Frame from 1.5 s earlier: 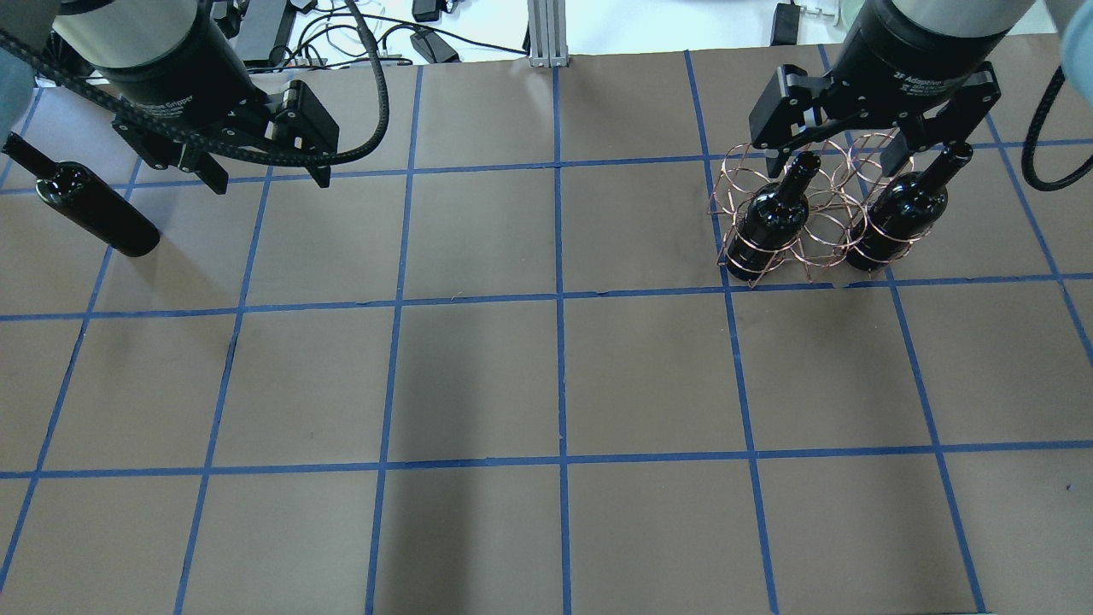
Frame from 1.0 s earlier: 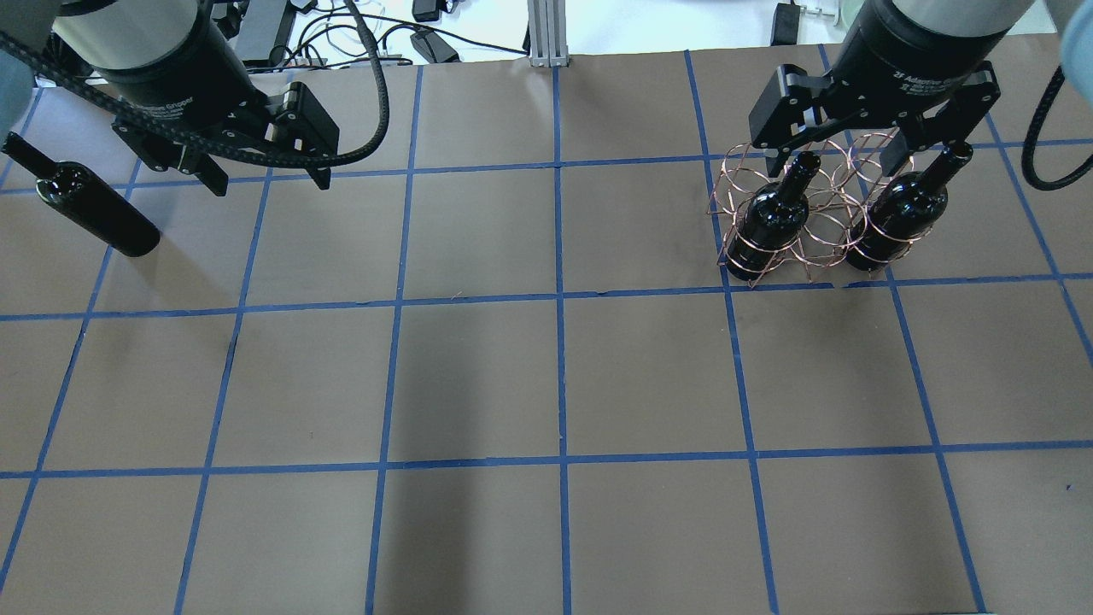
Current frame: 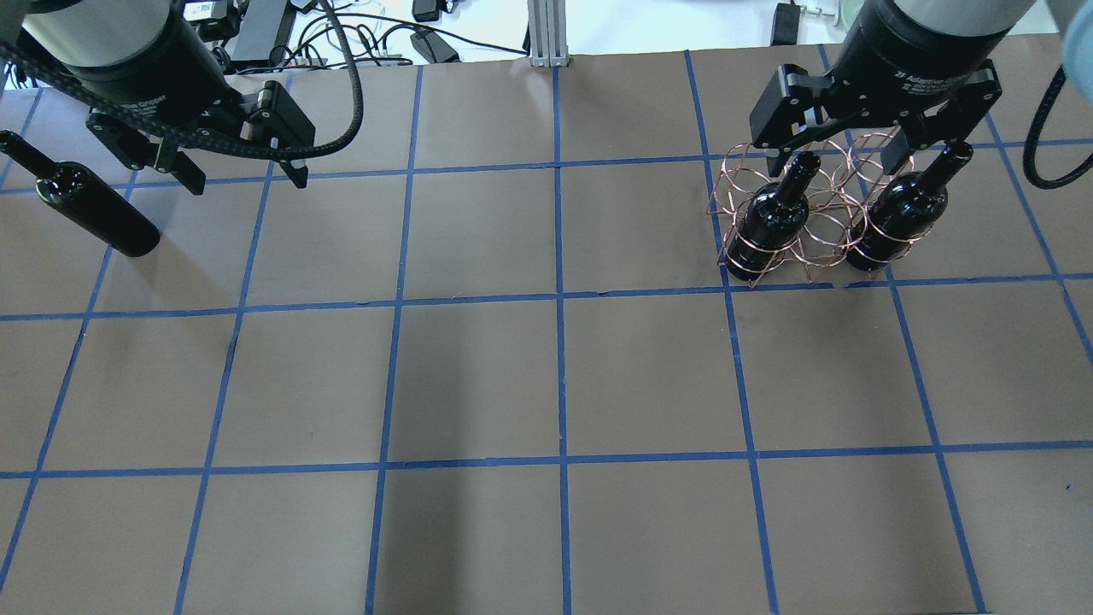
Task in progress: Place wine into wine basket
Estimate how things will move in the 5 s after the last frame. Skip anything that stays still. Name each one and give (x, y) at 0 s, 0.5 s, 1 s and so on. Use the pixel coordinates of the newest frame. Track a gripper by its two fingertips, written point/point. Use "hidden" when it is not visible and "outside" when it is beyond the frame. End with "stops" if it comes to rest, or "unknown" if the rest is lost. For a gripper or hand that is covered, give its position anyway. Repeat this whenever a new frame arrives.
dark wine bottle: (94, 205) (94, 205) (94, 205) (94, 205) (94, 205) (94, 205) (94, 205) (95, 205) (106, 198) (138, 174) (222, 194)
robot's left gripper: (205, 187)/(299, 181) (51, 165)/(141, 161) outside/(10, 149) outside outside/(32, 150) outside/(51, 157) (5, 166)/(53, 160) (27, 167)/(49, 164) (32, 164)/(53, 160) (74, 130)/(97, 128) (176, 115)/(200, 111)

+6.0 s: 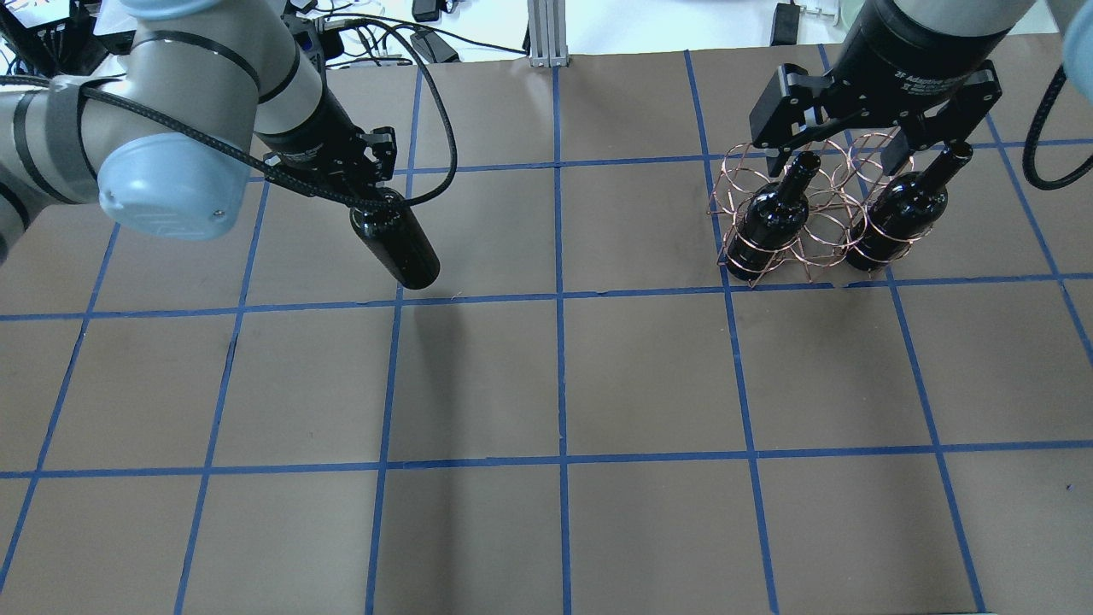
dark wine bottle: (391, 234) (394, 283) (397, 304) (398, 317) (399, 327) (400, 333) stops
robot's left gripper: (353, 201)/(378, 195) (358, 251)/(383, 246) (360, 272)/(386, 267) (359, 283)/(385, 278) (361, 290)/(387, 285) (363, 292)/(388, 288) (355, 296)/(395, 288) (328, 292)/(405, 278) (268, 216)/(354, 198) (122, 164)/(209, 152) (55, 172)/(141, 164)

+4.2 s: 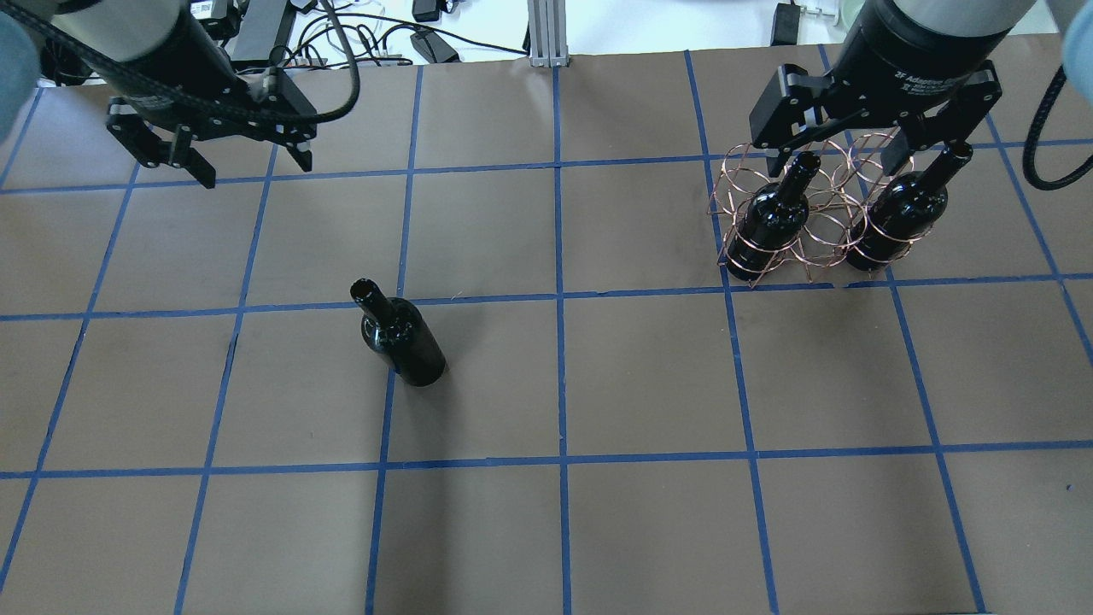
robot's left gripper: (219, 184)/(307, 167) (77, 166)/(164, 156) (55, 175)/(141, 167) (60, 177)/(146, 170) (64, 177)/(150, 170) (66, 177)/(152, 171) stops
robot's right gripper: (776, 168)/(883, 167) (771, 167)/(877, 166) (770, 168)/(876, 168) (770, 169)/(876, 169) (768, 170)/(875, 170) (666, 173)/(768, 192) (493, 190)/(582, 223) (425, 210)/(507, 237) (369, 234)/(444, 259) (340, 258)/(414, 280) (340, 281)/(405, 298)

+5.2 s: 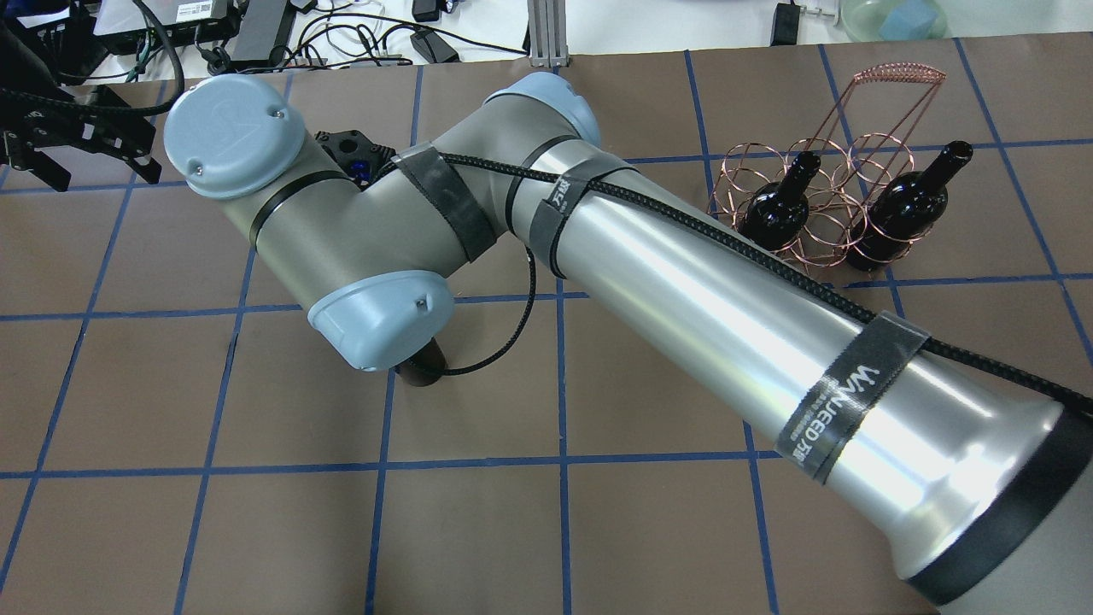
dark wine bottle: (401, 337) (401, 337) (419, 332) (496, 314) (663, 288) (831, 263) (886, 214) (881, 184) (870, 174) stops
robot's left gripper: (70, 183)/(155, 177) (69, 184)/(154, 177) (69, 183)/(154, 176) (69, 183)/(154, 176) (75, 182)/(159, 175) (125, 177)/(211, 167) (220, 175)/(309, 160) (283, 180)/(374, 164) (298, 193)/(388, 177) (296, 196)/(386, 186) (248, 180)/(339, 193)
robot's right gripper: (343, 285)/(402, 300) (363, 297)/(391, 303) (376, 302)/(402, 307) (455, 261)/(485, 264) (648, 221)/(682, 218) (860, 188)/(894, 180) (912, 137)/(944, 130) (902, 99)/(933, 93) (892, 96)/(921, 92) stops

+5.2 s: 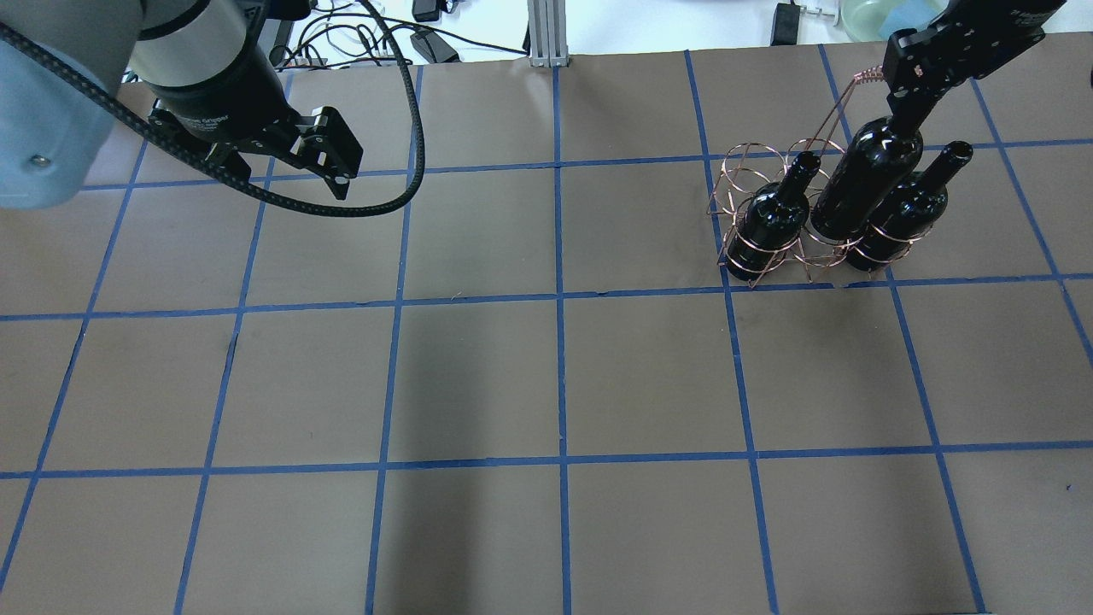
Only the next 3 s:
dark wine bottle: (868, 174) (859, 186) (838, 209) (835, 215) stops
robot's right gripper: (897, 104)/(924, 100) (874, 133)/(900, 130) (856, 146)/(880, 142) (847, 141)/(897, 134) (874, 133)/(963, 124) (814, 166)/(921, 162) (771, 177)/(874, 172)

